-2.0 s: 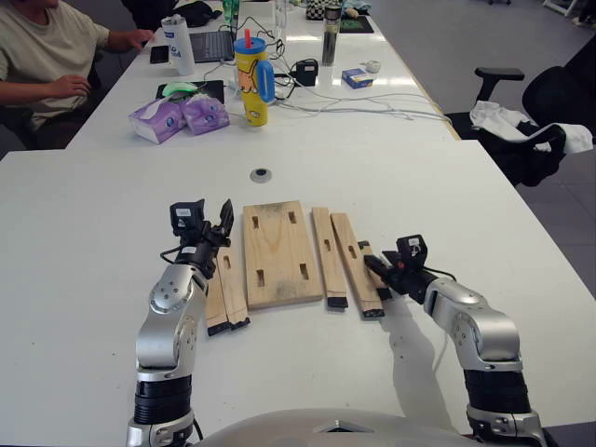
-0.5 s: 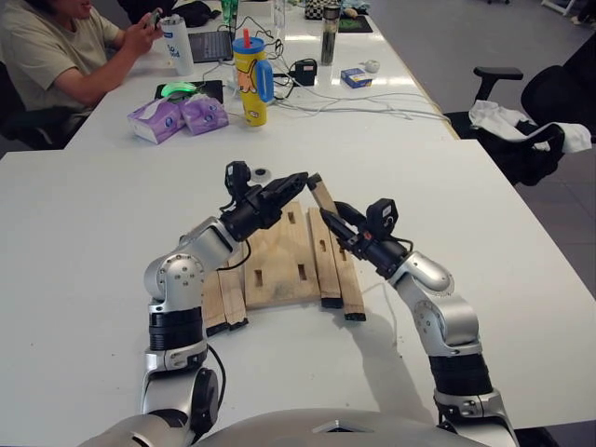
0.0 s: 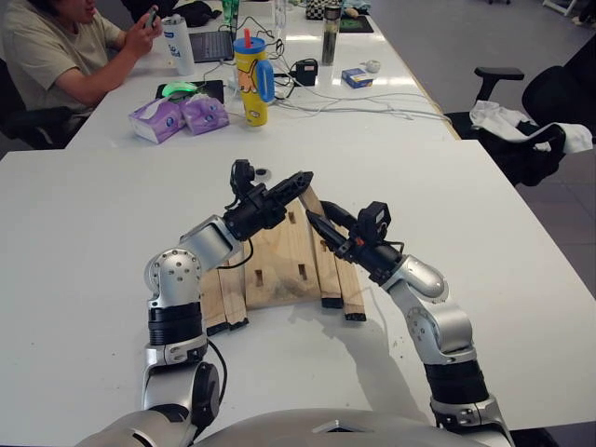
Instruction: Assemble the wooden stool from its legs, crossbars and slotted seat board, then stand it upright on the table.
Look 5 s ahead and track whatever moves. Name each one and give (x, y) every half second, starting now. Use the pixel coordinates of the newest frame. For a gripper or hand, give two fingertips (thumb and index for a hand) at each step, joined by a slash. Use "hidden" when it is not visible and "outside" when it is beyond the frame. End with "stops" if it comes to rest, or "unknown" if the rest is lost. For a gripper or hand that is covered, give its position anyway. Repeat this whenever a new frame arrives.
wooden leg with slot: (210, 279) (210, 279) (210, 279) (210, 279) (210, 279) (192, 278) (183, 278) hidden (181, 281) stops
wooden leg with slot: (229, 275) (229, 275) (229, 275) (229, 275) (229, 275) (208, 277) (201, 276) (204, 279) stops
short wooden crossbar with black ends: (319, 210) (319, 204) (221, 210) (204, 242) (205, 249) (188, 250) (190, 248) (194, 251) stops
left gripper: (303, 171)/(313, 173) (304, 164)/(312, 169) (189, 181)/(198, 182) (172, 216)/(182, 216) (171, 224)/(181, 224) (175, 216)/(183, 218) (178, 216)/(187, 218) (184, 223)/(193, 225) (188, 225)/(199, 227) (191, 216)/(209, 216) (185, 195)/(208, 195)
right gripper: (305, 211)/(320, 201) (307, 203)/(322, 194) (364, 213)/(382, 210) (362, 213)/(379, 209) (353, 210)/(370, 205) (358, 214)/(373, 210) (360, 220)/(377, 216) (362, 218)/(379, 214) (361, 216)/(379, 211) (357, 217)/(375, 211) (350, 216)/(368, 211)

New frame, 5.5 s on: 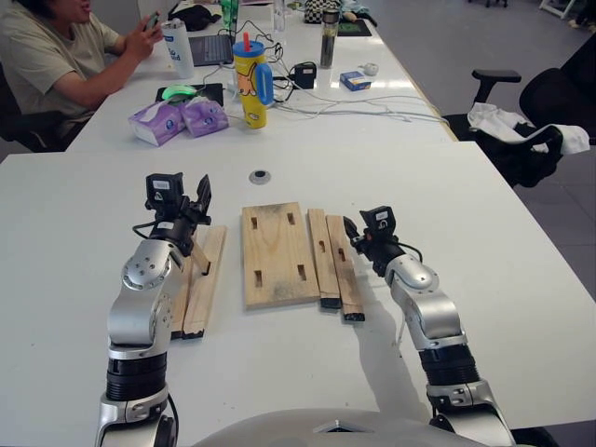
wooden leg with slot: (206, 280) (206, 280) (206, 280) (206, 280) (234, 227) (270, 174) (304, 176) (313, 181) (321, 185) (330, 189) (363, 200)
short wooden crossbar with black ends: (196, 251) (197, 251) (198, 251) (198, 251) (218, 194) (245, 134) (274, 127) (283, 129) (292, 131) (299, 138) (323, 167)
left gripper: (179, 174)/(207, 174) (172, 141)/(202, 142) (173, 206)/(200, 210) (192, 224)/(204, 234) (209, 174)/(220, 180) (228, 118)/(241, 117) (255, 106)/(267, 106) (264, 107)/(276, 108) (273, 108)/(285, 109) (230, 86)/(247, 85) (269, 226)/(283, 252)
right gripper: (344, 216)/(360, 211) (342, 216)/(359, 211) (339, 224)/(356, 220) (335, 224)/(352, 219) (333, 208)/(351, 205) (334, 187)/(351, 183) (344, 167)/(356, 152) (348, 169)/(360, 152) (353, 171)/(364, 153) (359, 166)/(372, 156) (383, 172)/(391, 170)

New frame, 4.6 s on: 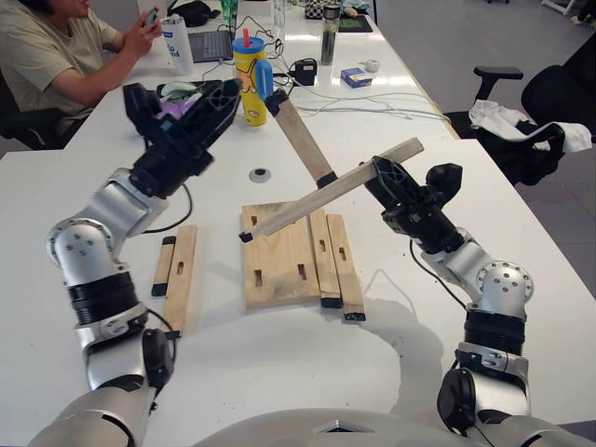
wooden leg with slot: (332, 190) (371, 203) (355, 215) (346, 223) (335, 220) (322, 228) (317, 233) stops
short wooden crossbar with black ends: (301, 140) (329, 173) (309, 196) (300, 209) (289, 212) (274, 230) (268, 241) stops
smartphone: (150, 18) (151, 18) (153, 18) (150, 19) (150, 22) (153, 28) (158, 33) (161, 35) stops
left gripper: (222, 82)/(239, 80) (281, 263)/(294, 295) (276, 274)/(281, 311) (265, 270)/(264, 307) (265, 270)/(263, 307) (266, 272)/(266, 308) (269, 272)/(274, 307) (274, 270)/(282, 304) (278, 269)/(289, 302) stops
right gripper: (360, 165)/(373, 156) (389, 173)/(395, 173) (365, 183)/(369, 189) (353, 190)/(355, 200) (340, 188)/(342, 203) (326, 199)/(324, 223) (320, 221)/(321, 238) (321, 245)/(331, 246) (321, 266)/(339, 256) (319, 275)/(343, 275) (324, 278)/(348, 275)
hand on the left: (146, 13)/(158, 21) (146, 13)/(158, 21) (148, 13)/(161, 20) (146, 14)/(158, 21) (146, 16)/(158, 24) (149, 23)/(162, 30) (153, 28)/(166, 35) (157, 30)/(170, 37) stops
hand on the right: (150, 19)/(160, 23) (151, 19)/(160, 23) (153, 19)/(163, 23) (150, 20)/(160, 24) (150, 22)/(160, 26) (153, 28)/(164, 33) (158, 33)/(168, 38) (161, 35)/(171, 40) stops

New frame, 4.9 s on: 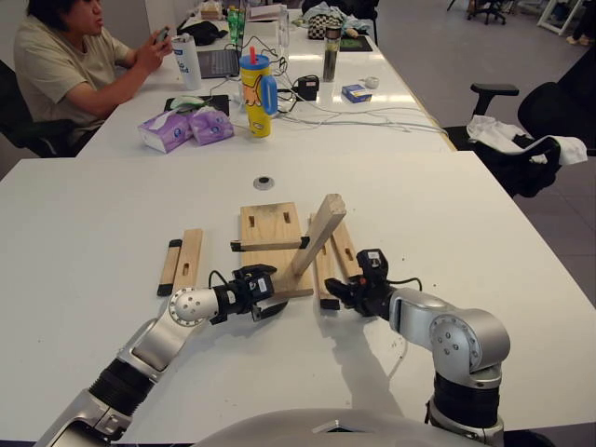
wooden leg with slot: (318, 235) (318, 235) (320, 231) (322, 226) (321, 223) stops
wooden leg with slot: (323, 261) (323, 261) (326, 260) (325, 258) (348, 222) (348, 204) (323, 213) (302, 227) (298, 254) (286, 255) (237, 237)
short wooden crossbar with black ends: (270, 244) (270, 244) (273, 241) (276, 237) stops
smartphone: (162, 36) (162, 36) (163, 36) (163, 35) (157, 27) (152, 20) stops
left gripper: (277, 269)/(288, 302) (277, 269)/(288, 302) (281, 262)/(293, 294) (285, 256)/(297, 288) (282, 266)/(296, 299) (278, 257)/(290, 288) (276, 230)/(282, 257) (274, 206)/(275, 228) (275, 200)/(274, 218) (268, 219)/(269, 232) (219, 208)/(222, 219)
right gripper: (325, 280)/(349, 277) (320, 269)/(346, 267) (320, 272)/(342, 269) (320, 270)/(340, 267) (341, 236)/(361, 235) (351, 226)/(366, 222) (344, 246)/(350, 234) (337, 268)/(336, 249) (335, 290)/(332, 269) (329, 292)/(328, 270) (304, 279)/(311, 264)
hand on the left: (157, 32)/(170, 39) (157, 32)/(170, 39) (159, 32)/(172, 38) (159, 32)/(172, 39) (153, 23)/(166, 30) (149, 16)/(161, 23) stops
hand on the right: (162, 36)/(172, 42) (162, 36)/(172, 42) (163, 36)/(174, 41) (163, 36)/(174, 41) (157, 27)/(168, 32) (152, 21)/(163, 25) stops

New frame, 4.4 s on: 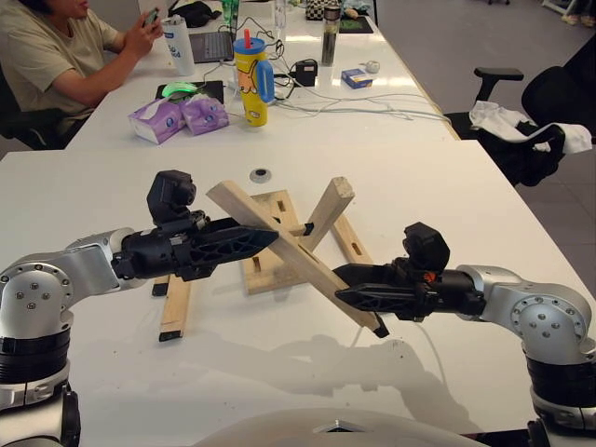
slotted wooden seat board: (274, 241) (274, 241) (274, 241) (274, 237) (274, 237) (274, 237) (278, 237) (285, 238) (290, 236) (292, 235) (294, 233)
wooden leg with slot: (320, 222) (321, 221) (323, 221) (331, 212) (330, 212) (330, 212) (333, 213) (338, 216) (344, 213) (348, 210) (350, 209)
wooden leg with slot: (296, 259) (247, 241) (197, 223) (178, 215) (197, 222) (215, 227) (229, 228) (246, 227) (255, 224) (260, 222) (262, 221)
short wooden crossbar with black ends: (275, 234) (275, 233) (276, 233) (287, 228) (286, 229) (286, 229) (289, 228) (293, 228) (300, 224) (305, 222) (306, 221)
smartphone: (151, 18) (152, 18) (152, 18) (153, 18) (151, 18) (150, 19) (156, 24) (164, 33) stops
left gripper: (278, 221)/(278, 235) (229, 210)/(231, 222) (179, 199)/(184, 209) (161, 196)/(168, 205) (182, 203)/(190, 214) (204, 206)/(213, 223) (219, 207)/(231, 230) (240, 205)/(251, 230) (253, 203)/(263, 226) (259, 202)/(270, 223) (259, 203)/(269, 224)
right gripper: (334, 294)/(332, 271) (309, 282)/(315, 265) (284, 269)/(298, 259) (280, 260)/(301, 253) (276, 264)/(296, 254) (272, 267)/(292, 255) (274, 271)/(294, 257) (275, 277)/(294, 263) (277, 267)/(291, 255) (281, 236)/(291, 229) (286, 210)/(296, 209)
hand on the left: (147, 13)/(159, 20) (148, 13)/(160, 20) (149, 13)/(161, 20) (149, 13)/(162, 20) (147, 14)/(160, 20) (146, 14)/(159, 21) (152, 18)/(165, 25) (160, 28)/(173, 35) stops
hand on the right: (151, 19)/(161, 23) (152, 19)/(162, 23) (152, 19)/(163, 23) (153, 19)/(163, 23) (152, 19)/(162, 23) (151, 19)/(161, 24) (156, 24)/(167, 29) (164, 33)/(175, 39) stops

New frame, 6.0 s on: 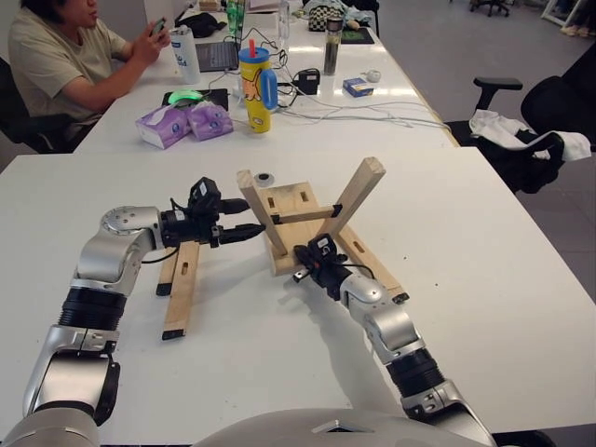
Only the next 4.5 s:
slotted wooden seat board: (295, 226) (295, 226) (294, 228) (293, 224) (296, 224) (295, 223) (291, 221) (290, 221) (283, 223) (276, 227)
wooden leg with slot: (351, 202) (353, 201) (349, 203) (349, 199) (353, 199) (350, 199) (338, 201) (334, 202) (321, 206) (299, 220)
wooden leg with slot: (263, 213) (263, 212) (263, 214) (261, 210) (264, 211) (260, 210) (249, 207) (244, 203) (235, 202) (218, 201)
short wooden crossbar with black ends: (306, 215) (307, 214) (305, 216) (304, 213) (308, 213) (305, 213) (295, 211) (290, 210) (278, 211) (259, 216)
left gripper: (253, 204)/(265, 227) (198, 35)/(210, 50) (257, 107)/(277, 120) (265, 98)/(288, 109) (218, 155)/(241, 162) (193, 184)/(217, 190) (196, 176)/(220, 184) (177, 189)/(200, 190) (202, 181)/(220, 188) (206, 245)/(214, 262)
right gripper: (294, 248)/(303, 246) (296, 242)/(304, 241) (293, 242)/(302, 240) (292, 237)/(300, 236) (301, 232)/(310, 232) (319, 206)/(331, 207) (354, 167)/(368, 169) (380, 195)/(394, 197) (322, 218)/(334, 212) (301, 207)/(312, 203)
hand on the right: (157, 28)/(169, 33) (157, 24)/(169, 30) (160, 34)/(170, 40) (154, 23)/(164, 29) (155, 20)/(166, 25) (155, 18)/(166, 23) (154, 18)/(164, 22) stops

